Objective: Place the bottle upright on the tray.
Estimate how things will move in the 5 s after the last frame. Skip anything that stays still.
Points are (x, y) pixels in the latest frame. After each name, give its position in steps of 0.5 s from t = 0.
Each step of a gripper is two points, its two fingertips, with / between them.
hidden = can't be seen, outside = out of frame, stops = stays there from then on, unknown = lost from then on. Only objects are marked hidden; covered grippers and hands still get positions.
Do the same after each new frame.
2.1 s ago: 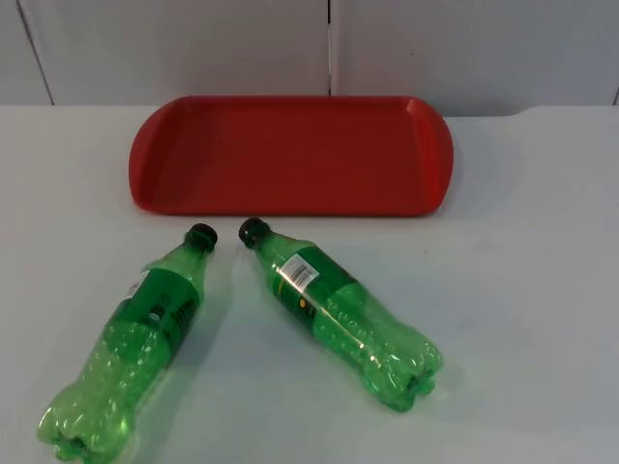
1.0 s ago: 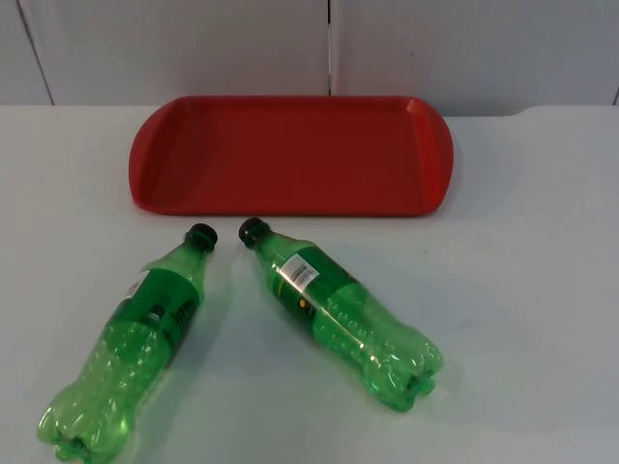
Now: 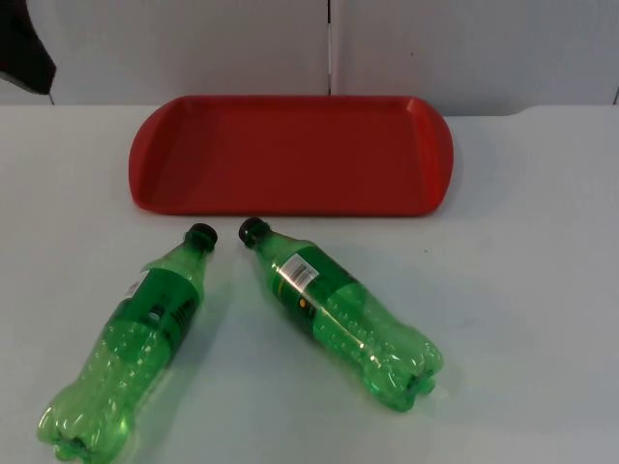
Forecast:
green plastic bottle: (131, 346) (131, 346) (131, 346) (130, 346) (127, 346) (124, 346) (123, 299) (127, 180) (130, 62) (163, 13) (217, 10)
robot's left gripper: outside/(30, 72) (57, 128)/(144, 146) (106, 221)/(187, 237) (135, 291)/(212, 307) (136, 295)/(212, 311) (132, 300)/(208, 318) (145, 306)/(192, 317) (146, 263)/(195, 272) outside outside outside

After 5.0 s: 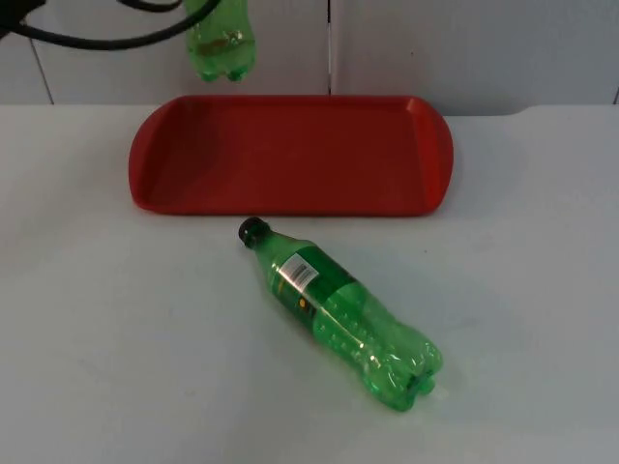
green plastic bottle: (217, 10) (234, 34) (237, 71) (241, 79) stops
robot's left gripper: outside outside (228, 21)/(266, 31) (239, 29)/(275, 41) (244, 29)/(287, 45) (244, 25)/(301, 50) (224, 51)/(277, 72) (193, 70)/(250, 93) (167, 59)/(230, 81) outside outside

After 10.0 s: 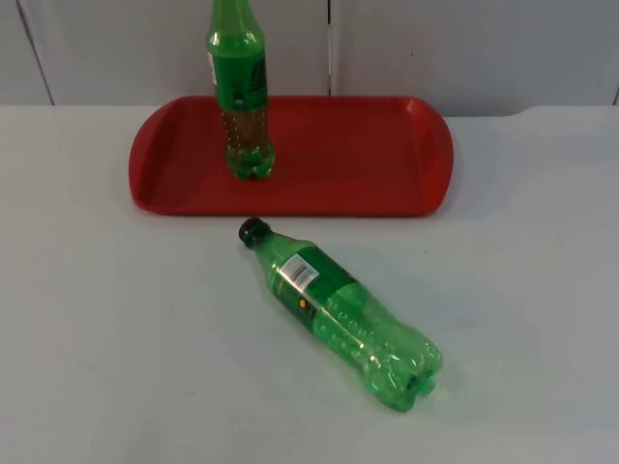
robot's right gripper: outside outside outside outside outside outside outside outside (476, 146)/(552, 126) (328, 211)/(395, 169) (296, 277)/(361, 230)

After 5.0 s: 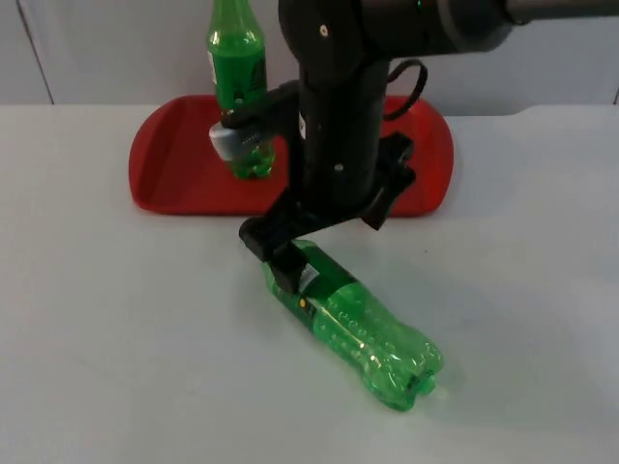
green plastic bottle: (343, 316) (343, 316) (343, 316) (343, 313) (336, 272) (316, 79) (418, 12) (418, 7) (401, 6) (389, 4) (392, 24)
robot's right gripper: (296, 277)/(361, 230) (275, 298)/(339, 255) (274, 312)/(336, 271) (286, 307)/(321, 284) (277, 286)/(313, 264) (242, 43)/(286, 24) outside outside outside outside outside

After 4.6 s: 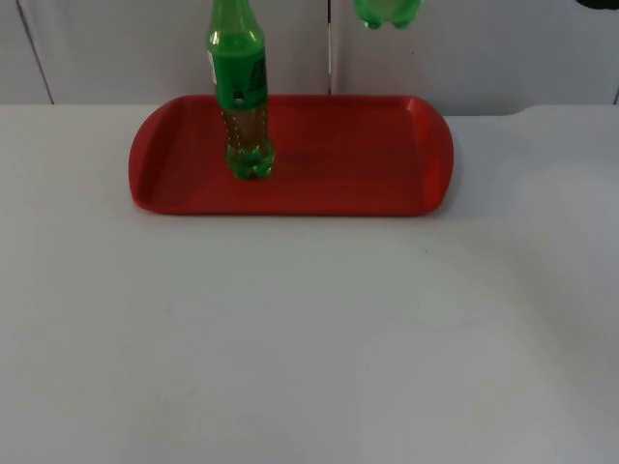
green plastic bottle: (387, 4) (394, 29) (397, 48) (388, 53) (389, 80) (388, 83) (386, 87) (383, 88) stops
robot's right gripper: outside outside (390, 4)/outside (363, 4)/outside (367, 49)/(401, 38) (365, 63)/(398, 52) (366, 63)/(398, 52) (366, 63)/(398, 52) (355, 66)/(408, 49) (351, 68)/(412, 48) (345, 78)/(405, 54)

